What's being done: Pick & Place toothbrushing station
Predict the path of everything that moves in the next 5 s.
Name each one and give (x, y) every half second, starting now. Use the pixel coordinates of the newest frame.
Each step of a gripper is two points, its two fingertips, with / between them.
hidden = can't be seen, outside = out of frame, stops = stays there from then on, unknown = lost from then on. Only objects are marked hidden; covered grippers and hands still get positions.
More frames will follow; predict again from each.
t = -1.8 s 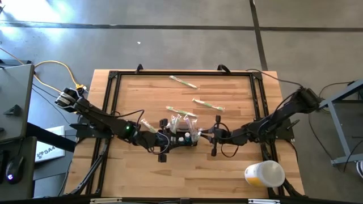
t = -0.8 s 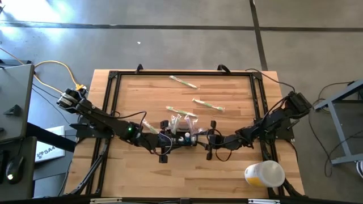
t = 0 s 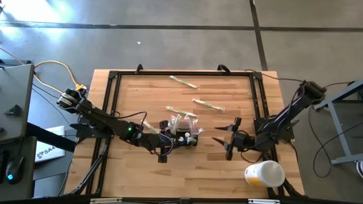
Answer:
wrapped green toothbrush: (208, 105) (208, 105) (208, 105) (208, 105) (208, 105) (208, 105) (208, 105) (208, 104) (215, 101) (219, 96) (219, 103)
robot's right gripper: (211, 137)/(213, 129) (217, 115)/(219, 110) (216, 101)/(219, 97) (213, 101)/(216, 98) (213, 106)/(215, 103) (213, 106)/(215, 103) (212, 110)/(215, 107) (214, 108)/(215, 108) (220, 105)/(220, 105) (225, 100)/(225, 100) (226, 100)/(226, 100)

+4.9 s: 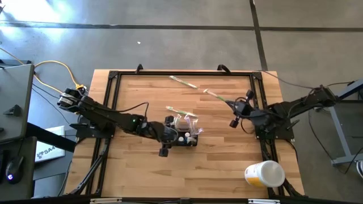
wrapped green toothbrush: (221, 99) (212, 119) (203, 139) (194, 155) (188, 153) (188, 152) (187, 152) (187, 150) (188, 148) (188, 149) (184, 144)
robot's left gripper: (183, 137)/(182, 144) (190, 136)/(189, 144) (189, 140)/(187, 146) (188, 140)/(187, 146) (189, 147)/(187, 152) (189, 148)/(188, 154) (191, 148)/(189, 154) (191, 149)/(190, 154) (191, 148)/(191, 150) (191, 148)/(190, 149) (187, 144)/(187, 145)
robot's right gripper: (225, 101)/(225, 101) (225, 111)/(225, 111) (209, 140)/(210, 139) (198, 151)/(198, 151) (192, 147)/(192, 147) (191, 145)/(191, 145) (191, 145)/(191, 145) (190, 143)/(190, 143) (190, 143)/(190, 143) (193, 148)/(193, 148) (200, 143)/(201, 142)

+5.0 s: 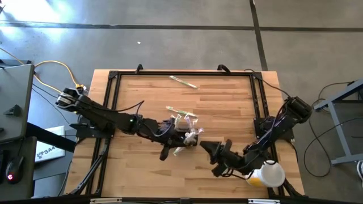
wrapped green toothbrush: (184, 144) (175, 142) (171, 138) (175, 125) (176, 125) (173, 137) (173, 140) (174, 136) stops
robot's left gripper: (187, 144)/(187, 145) (173, 146)/(173, 148) (171, 139)/(171, 141) (175, 125)/(175, 126) (181, 118)/(180, 120) (179, 127)/(179, 128) (174, 137)/(173, 138) (172, 134)/(172, 135) (177, 132)/(177, 133) (176, 132)/(176, 134) (176, 135)/(175, 136)
robot's right gripper: (200, 143)/(201, 142) (205, 115)/(207, 112) (203, 118)/(204, 118) (220, 115)/(220, 115) (225, 115)/(225, 115) (226, 116)/(226, 116) (228, 114)/(228, 114) (228, 114)/(228, 114) (226, 116)/(226, 116) stops

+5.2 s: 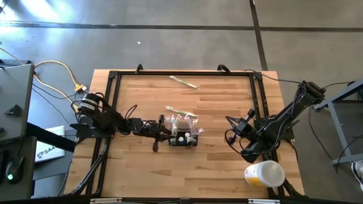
robot's left gripper: (176, 136)/(176, 137) (179, 138)/(179, 139) (179, 136)/(178, 140) (179, 138)/(178, 142) (179, 136)/(177, 143) (179, 134)/(178, 142) (182, 130)/(182, 138) (187, 127)/(187, 135) (183, 133)/(181, 142) (155, 135)/(153, 144) (146, 130)/(145, 138)

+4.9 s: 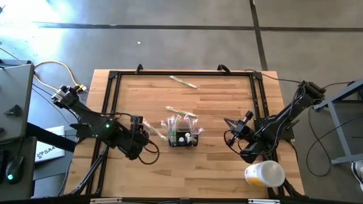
wrapped green toothbrush: (154, 130) (154, 130) (154, 130) (154, 130) (154, 131) (153, 131) (147, 136) (144, 141) (145, 147) (147, 153) (159, 155)
robot's left gripper: (147, 132)/(146, 140) (149, 128)/(148, 135) (151, 125)/(150, 132) (152, 125)/(151, 131) (154, 127)/(153, 133) (154, 128)/(153, 134) (146, 136)/(146, 137) (140, 140)/(140, 140) (141, 142)/(141, 143) (143, 149)/(143, 149) (155, 157)/(155, 157)
robot's right gripper: (224, 118)/(224, 118) (224, 119)/(224, 119) (224, 119)/(224, 119) (222, 116)/(222, 116) (217, 117)/(217, 117) (217, 117)/(217, 117) (216, 118)/(216, 118) (216, 119)/(216, 119) (214, 123)/(214, 123) (210, 129)/(211, 129) (205, 139)/(206, 130)

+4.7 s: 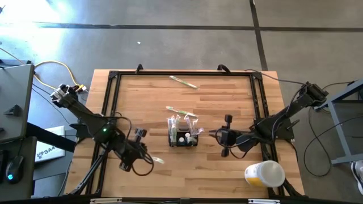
wrapped green toothbrush: (147, 156) (167, 154) (186, 153) (197, 148) (202, 141) (202, 141) (203, 141) (204, 140) (204, 139) (205, 139) (212, 142)
robot's left gripper: (146, 152)/(146, 152) (165, 160)/(165, 160) (188, 161)/(188, 161) (198, 149)/(198, 149) (202, 141)/(202, 141) (202, 142)/(202, 142) (202, 142)/(202, 142) (202, 140)/(202, 140) (202, 140)/(202, 140) (202, 140)/(201, 145) (201, 141)/(200, 149)
robot's right gripper: (209, 133)/(209, 132) (204, 140)/(205, 128) (206, 154)/(204, 140) (208, 156)/(205, 143) (205, 151)/(203, 138) (199, 148)/(198, 137) (198, 145)/(198, 139) (198, 141)/(198, 140) (198, 141)/(198, 141) (198, 141)/(198, 141) (201, 141)/(201, 141)

